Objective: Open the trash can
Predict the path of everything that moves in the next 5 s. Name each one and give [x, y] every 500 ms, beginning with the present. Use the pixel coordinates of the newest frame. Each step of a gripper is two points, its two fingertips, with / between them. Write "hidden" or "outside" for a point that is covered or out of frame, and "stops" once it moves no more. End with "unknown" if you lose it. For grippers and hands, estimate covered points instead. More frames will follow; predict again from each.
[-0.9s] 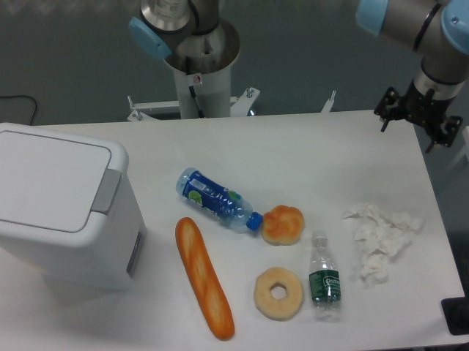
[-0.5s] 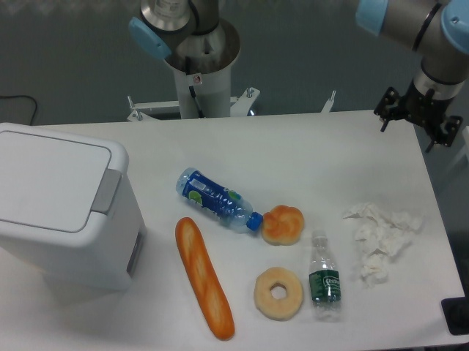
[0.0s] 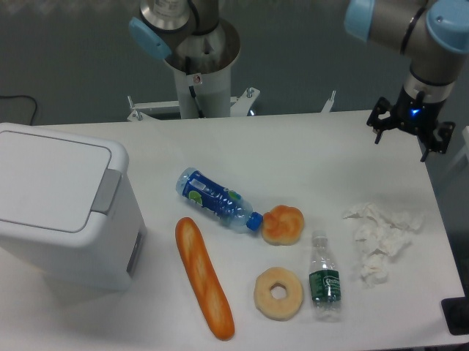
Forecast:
gripper: [421, 160]/[379, 144] [414, 154]/[368, 145] [363, 157]/[322, 150] [284, 174]/[264, 172] [228, 177]/[208, 174] [197, 178]/[183, 176] [158, 179]/[146, 176] [126, 190]/[113, 186] [105, 193]/[103, 193] [102, 192]/[101, 192] [106, 191]/[105, 191]

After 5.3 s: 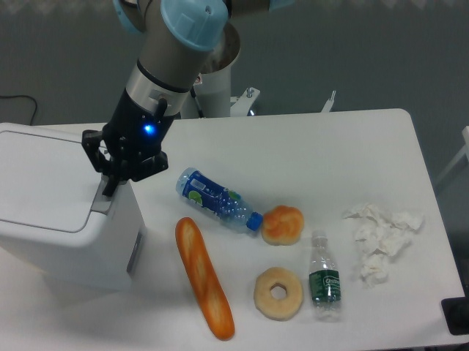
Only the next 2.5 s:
white trash can lid: [48, 180] [48, 180] [48, 180] [34, 164] [4, 136] [1, 145]
gripper: [108, 192]/[108, 192] [110, 194]/[109, 193] [110, 194]/[109, 193] [111, 195]/[110, 195] [111, 194]/[109, 193] [183, 193]/[126, 180]

